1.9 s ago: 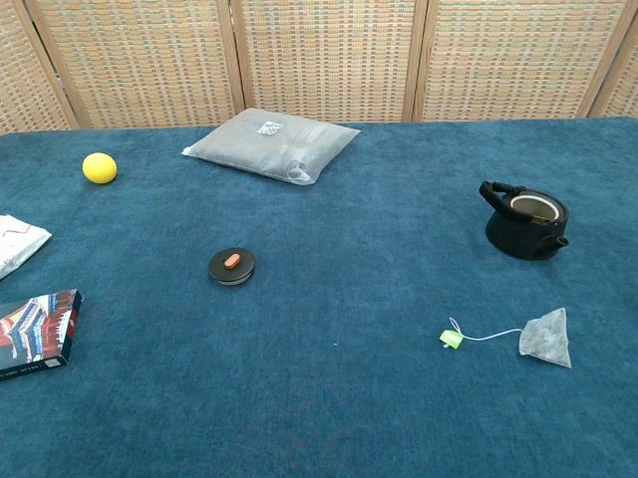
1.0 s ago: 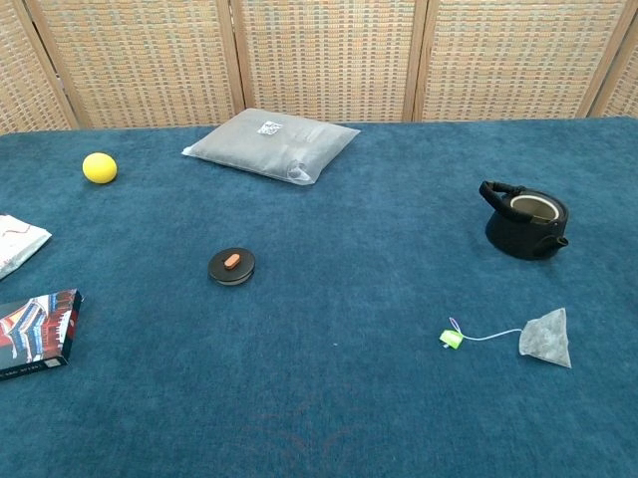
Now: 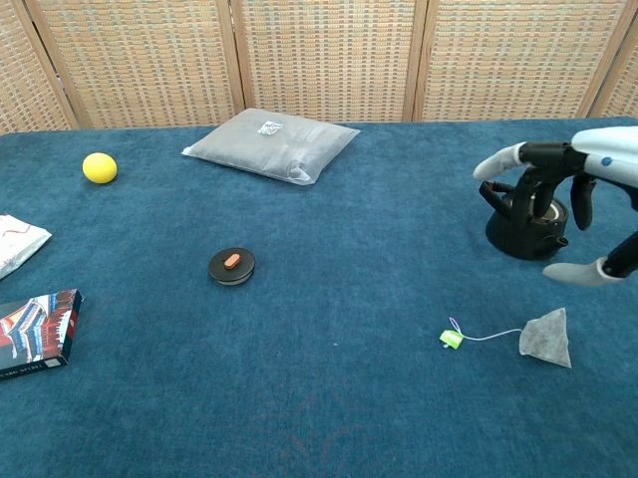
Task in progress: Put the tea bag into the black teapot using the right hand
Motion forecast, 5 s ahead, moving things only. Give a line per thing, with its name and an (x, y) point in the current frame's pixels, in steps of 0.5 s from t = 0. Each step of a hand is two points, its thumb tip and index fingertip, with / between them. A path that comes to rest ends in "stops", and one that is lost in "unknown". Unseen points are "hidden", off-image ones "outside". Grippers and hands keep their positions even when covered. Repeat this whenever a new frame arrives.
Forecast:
right robot hand: (545, 271)/(476, 175) (494, 306)/(448, 250) (462, 335)/(434, 306) (460, 343)/(436, 317) (455, 344)/(438, 322) (458, 343)/(445, 327) (459, 349)/(445, 332) (456, 349)/(446, 335) (456, 342)/(449, 337) (460, 340)/(453, 338) (464, 322)/(457, 323)

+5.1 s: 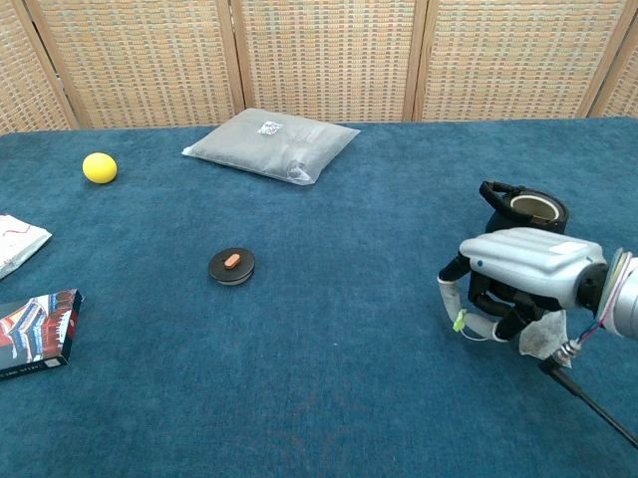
tea bag with green tag: (544, 338) (552, 334) (480, 247) (506, 232) (538, 200) (534, 188) (536, 203) (540, 207) stops
right robot hand: (465, 318)/(458, 319) (496, 223)/(488, 223) (534, 147)/(524, 150) (554, 102)/(544, 105) (574, 68)/(564, 73) (579, 72)/(569, 77) (583, 99)/(574, 104) (590, 127)/(582, 132) (605, 150)/(592, 149) (625, 172)/(585, 146) (587, 171)/(540, 148)

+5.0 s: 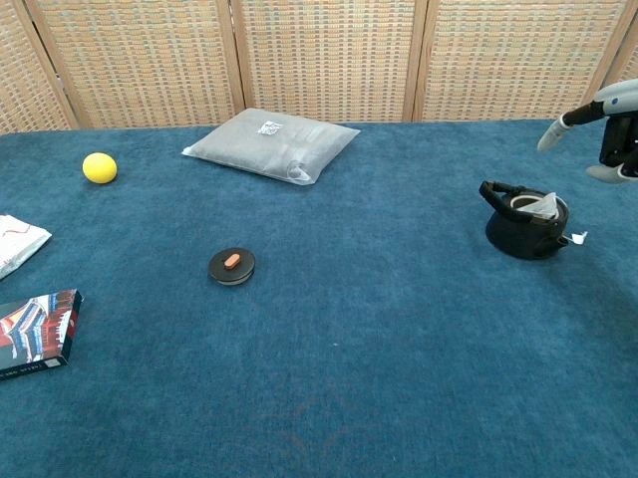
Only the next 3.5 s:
right robot hand: (587, 171)/(540, 148) (568, 186)/(517, 189) (588, 192)/(539, 196) (590, 200)/(542, 207) (581, 207)/(536, 212) (575, 213)/(534, 215) (584, 199)/(541, 203) (614, 150)/(565, 148)

